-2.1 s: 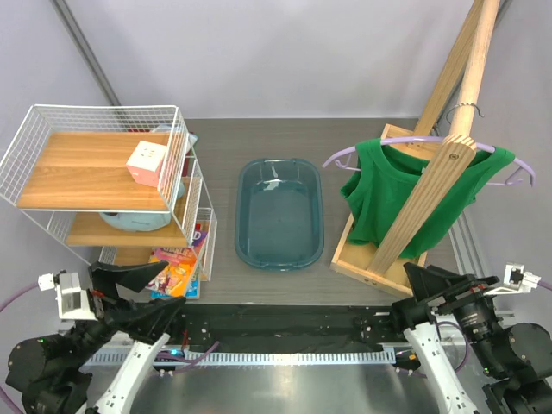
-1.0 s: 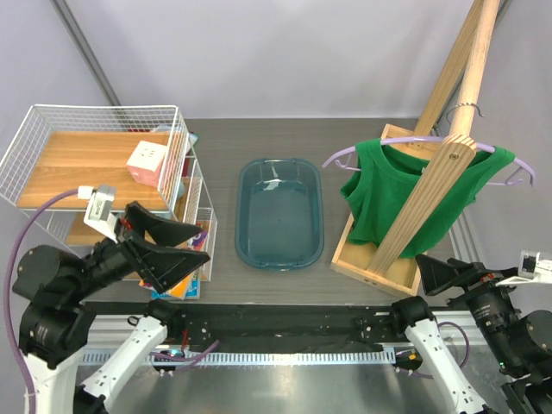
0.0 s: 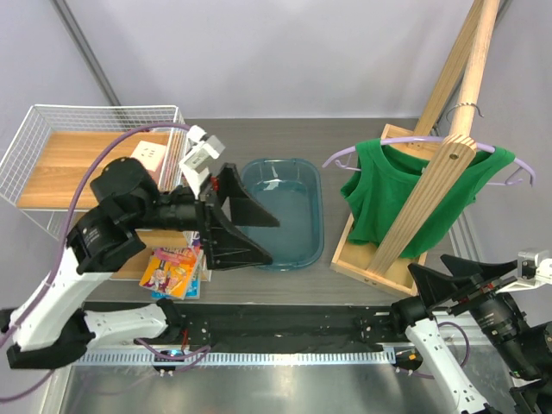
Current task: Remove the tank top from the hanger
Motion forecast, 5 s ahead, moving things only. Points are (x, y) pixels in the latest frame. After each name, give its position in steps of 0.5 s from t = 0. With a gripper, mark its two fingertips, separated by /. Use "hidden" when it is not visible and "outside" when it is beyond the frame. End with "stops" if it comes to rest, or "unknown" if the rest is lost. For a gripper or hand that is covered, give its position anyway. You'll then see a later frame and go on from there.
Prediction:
green tank top: (417, 195) (417, 195) (417, 195) (417, 195) (417, 195) (420, 197) (422, 196) (417, 194) (405, 188) (391, 178) (356, 160)
lilac plastic hanger: (430, 154) (430, 154) (430, 154) (430, 153) (430, 153) (434, 155) (438, 147) (432, 142) (418, 130) (400, 116) (362, 99)
robot's left gripper: (282, 224)/(277, 255) (324, 180)/(338, 214) (357, 152)/(371, 177) (364, 134)/(382, 168) (370, 132)/(383, 159) (379, 142)/(384, 153) (385, 149)/(387, 153) (384, 146)/(385, 149) (372, 130)/(374, 133) (356, 117)/(358, 120) (321, 103)/(324, 107)
robot's right gripper: (413, 261)/(442, 253) (417, 263)/(444, 254) (424, 273)/(450, 260) (429, 283)/(455, 267) (432, 287)/(457, 270) (437, 292)/(462, 273) (438, 295)/(463, 276) (438, 295)/(463, 276) (440, 297)/(465, 278) (439, 298)/(465, 278) (435, 297)/(461, 275)

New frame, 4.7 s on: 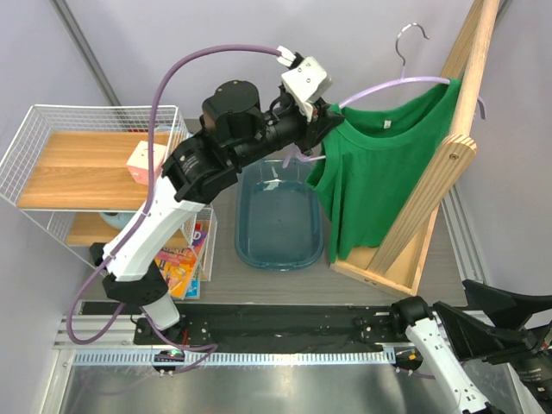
green tank top: (379, 166) (334, 154) (288, 143) (294, 180) (300, 197) (304, 203) (309, 212) (310, 218) (309, 213) (310, 214) (315, 218)
lilac plastic hanger: (386, 103) (340, 95) (294, 87) (300, 116) (301, 139) (310, 151) (316, 166) (314, 175) (315, 168) (316, 170) (317, 174)
robot's left gripper: (340, 111)/(343, 114) (302, 97)/(305, 100) (226, 107)/(230, 110) (240, 132)/(243, 135) (251, 150)/(254, 153) (260, 158)/(263, 161) (266, 173)/(268, 176) (265, 178)/(267, 182) (264, 173)/(267, 176) (268, 171)/(271, 174) (270, 176)/(272, 180)
robot's right gripper: (439, 298)/(465, 277) (430, 292)/(456, 270) (397, 261)/(419, 237) (392, 250)/(402, 219) (415, 252)/(434, 213) (484, 236)/(532, 208) (381, 247)/(375, 204) (393, 234)/(368, 193) (423, 127)/(416, 85) (401, 167)/(409, 139) (405, 240)/(427, 218)

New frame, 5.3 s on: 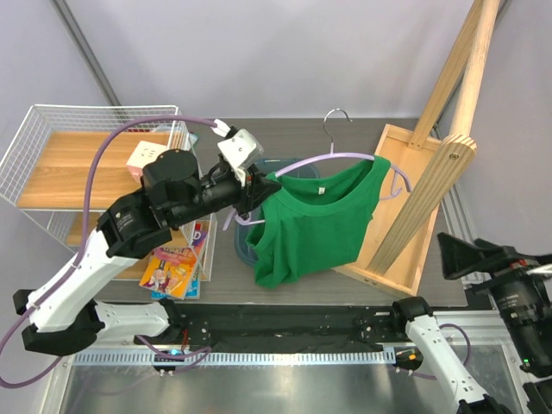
green tank top: (318, 221) (325, 220) (324, 223) (324, 220) (318, 220) (308, 214) (311, 212) (310, 211) (305, 213) (290, 217) (278, 221)
lilac plastic hanger: (318, 178) (328, 174) (330, 173) (325, 170) (319, 170) (310, 165) (313, 162) (311, 160) (307, 164) (291, 174) (276, 183)
robot's left gripper: (278, 180)/(281, 183) (291, 175)/(293, 178) (302, 173)/(304, 176) (295, 171)/(297, 174) (285, 173)/(287, 176) (270, 169)/(273, 172) (273, 166)/(275, 169) (272, 165)/(274, 168) (271, 167)/(274, 169) (242, 182)/(244, 184) (229, 190)/(231, 193)
robot's right gripper: (443, 230)/(477, 236) (447, 213)/(480, 226) (443, 192)/(471, 200) (467, 191)/(488, 198) (412, 217)/(428, 188) (388, 192)/(393, 165) (424, 98)/(426, 68) (388, 42)/(387, 44) (246, 184)/(250, 162) (247, 197)/(270, 172) (259, 188)/(283, 160)

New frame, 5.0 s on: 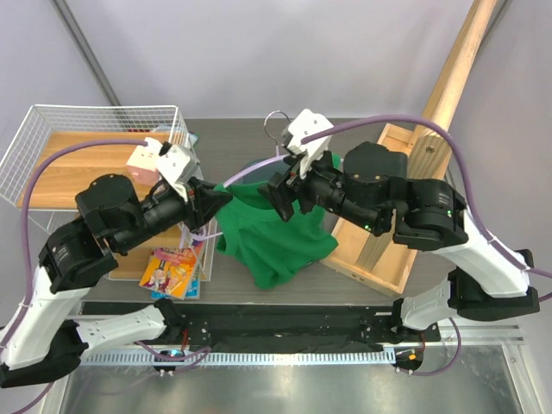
green tank top: (278, 221) (274, 224) (271, 225) (267, 229) (270, 229) (272, 232) (268, 238) (267, 243) (267, 244) (267, 244) (272, 247)
lilac plastic hanger: (275, 184) (265, 193) (262, 194) (260, 196) (264, 193) (265, 197) (263, 208) (266, 216) (267, 217) (270, 219) (279, 225)
robot's left gripper: (229, 190)/(231, 193) (223, 200)/(225, 203) (220, 201)/(222, 204) (212, 205)/(214, 209) (219, 202)/(221, 205) (221, 200)/(223, 203) (216, 217)/(218, 221) (215, 218)/(217, 222) (212, 200)/(222, 218) (175, 181)/(194, 210) (213, 198)/(223, 218)
robot's right gripper: (259, 188)/(283, 160) (257, 200)/(270, 175) (257, 193)/(267, 174) (267, 185)/(273, 170) (246, 180)/(249, 174) (277, 215)/(292, 166) (255, 215)/(266, 169) (254, 195)/(258, 180) (258, 194)/(262, 181) (266, 202)/(268, 193) (272, 207)/(274, 198)

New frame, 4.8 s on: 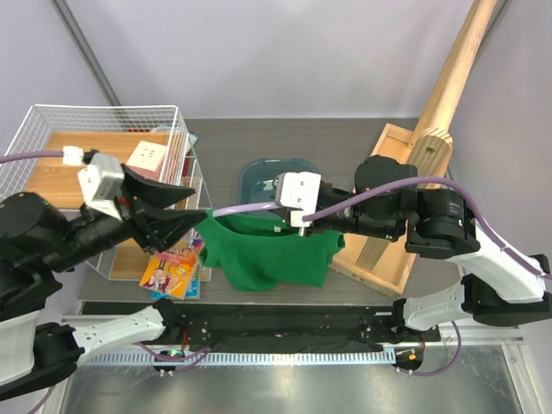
lilac plastic hanger: (275, 223) (284, 226) (284, 226) (285, 228) (285, 228) (285, 229) (285, 229) (282, 225) (279, 222) (284, 220) (281, 230)
robot's left gripper: (200, 192)/(210, 210) (217, 213)/(220, 222) (213, 213)/(216, 221) (212, 208)/(215, 215) (217, 212)/(219, 218) (224, 216)/(225, 218) (219, 215)/(219, 215) (199, 214)/(199, 214) (188, 210)/(188, 210) (182, 214)/(182, 214) (197, 214)/(206, 237)
robot's right gripper: (269, 207)/(270, 198) (277, 209)/(279, 199) (277, 210)/(278, 201) (278, 212)/(279, 203) (277, 213)/(278, 204) (278, 214)/(279, 206) (278, 213)/(280, 204) (290, 209)/(292, 200) (288, 208)/(290, 199) (297, 206)/(300, 197) (290, 218)/(292, 209)

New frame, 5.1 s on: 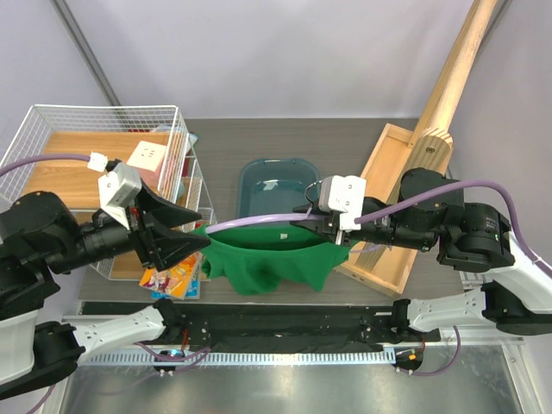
green tank top: (273, 255) (272, 255) (270, 256) (268, 256) (267, 253) (274, 254) (285, 266) (318, 282) (324, 293) stops
lilac plastic hanger: (279, 233) (279, 234) (278, 236) (277, 232) (279, 216) (275, 211) (273, 236) (263, 247) (270, 256) (278, 268) (294, 280)
robot's left gripper: (205, 217)/(213, 237) (202, 224)/(208, 240) (205, 233)/(205, 233) (189, 230)/(189, 230) (180, 224)/(180, 224) (193, 228)/(193, 228) (180, 234)/(188, 246) (136, 243)/(144, 264) (145, 227)/(155, 252) (172, 234)/(180, 262) (235, 250)/(241, 272)
robot's right gripper: (290, 220)/(292, 211) (290, 221)/(292, 212) (289, 225)/(290, 216) (293, 220)/(295, 211) (307, 204)/(310, 196) (302, 200)/(304, 191) (284, 225)/(284, 216) (286, 236)/(286, 228) (278, 246)/(277, 238) (281, 260)/(281, 252) (298, 267)/(297, 260)

